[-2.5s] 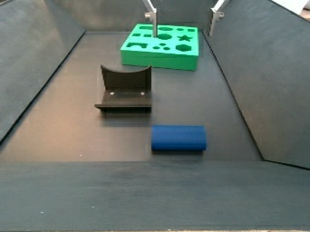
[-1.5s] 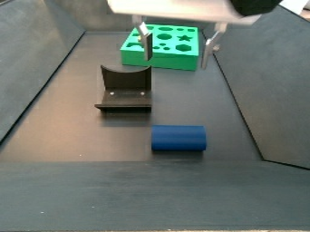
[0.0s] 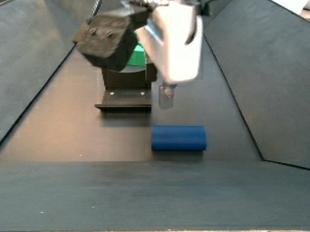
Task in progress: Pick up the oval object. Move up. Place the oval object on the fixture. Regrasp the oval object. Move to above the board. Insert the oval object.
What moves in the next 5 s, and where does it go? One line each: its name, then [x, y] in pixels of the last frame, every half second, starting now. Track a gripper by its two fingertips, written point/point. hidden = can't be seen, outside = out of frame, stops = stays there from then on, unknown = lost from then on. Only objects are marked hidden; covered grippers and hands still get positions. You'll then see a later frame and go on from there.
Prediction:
blue oval peg: [179, 138] [179, 138] [179, 138] [178, 139] [178, 139] [179, 136] [180, 134] [178, 132] [180, 118] [182, 102] [186, 78]
gripper: [151, 83]/[164, 106] [157, 92]/[162, 117] [168, 116]/[175, 146] [158, 120]/[160, 148] [160, 122]/[162, 151] [162, 130]/[161, 143] [165, 129]/[164, 142] [163, 128]/[161, 141] [163, 113]/[162, 125] [162, 98]/[161, 111] [164, 73]/[163, 85]

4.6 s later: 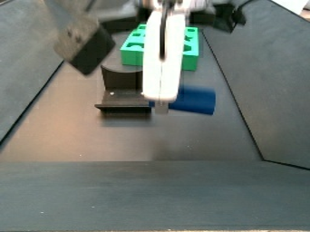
blue oval peg: [182, 99] [185, 72] [174, 45] [150, 32] [140, 28] [132, 22] [125, 18] [124, 22] [125, 37] [125, 64] [124, 79]
gripper: [163, 93]/[161, 106] [165, 67]/[163, 78] [150, 47]/[153, 56] [131, 36]/[137, 43] [122, 31]/[133, 36] [115, 27]/[131, 32] [112, 29]/[132, 32] [113, 30]/[133, 30] [117, 46]/[135, 46] [119, 72]/[136, 72] [118, 94]/[133, 93]

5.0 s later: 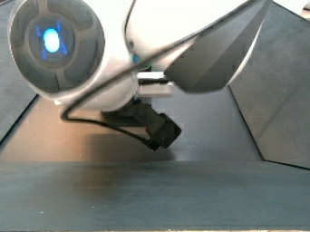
gripper: [118, 94]/[133, 93] [107, 91]/[142, 91] [103, 71]/[140, 71] [99, 44]/[139, 42] [101, 8]/[141, 5] [102, 9]/[142, 5] [101, 11]/[142, 6] [101, 9]/[143, 6] [101, 7]/[145, 4] [102, 10]/[145, 7] [108, 43]/[147, 40]

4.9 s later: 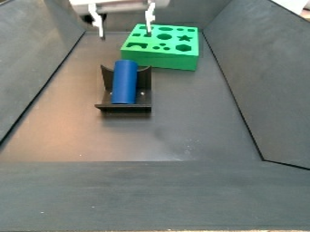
blue oval peg: [124, 82] [124, 82] [124, 82] [124, 76] [124, 63] [123, 40] [126, 12] [132, 0] hidden hidden hidden
gripper: [107, 39]/[147, 36] [110, 63]/[146, 60] [110, 78]/[144, 76] [116, 78]/[138, 76] [116, 63]/[133, 61] [113, 36]/[133, 33] outside outside outside outside outside

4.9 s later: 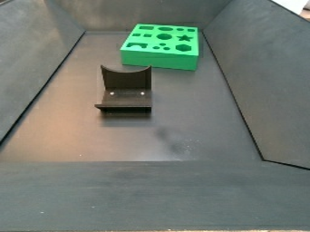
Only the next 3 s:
blue oval peg: hidden hidden hidden [167, 2] [167, 10] [167, 14] [164, 19]
gripper: outside outside outside outside [161, 3]/[172, 2] [161, 8]/[172, 8] [158, 14]/[168, 13]

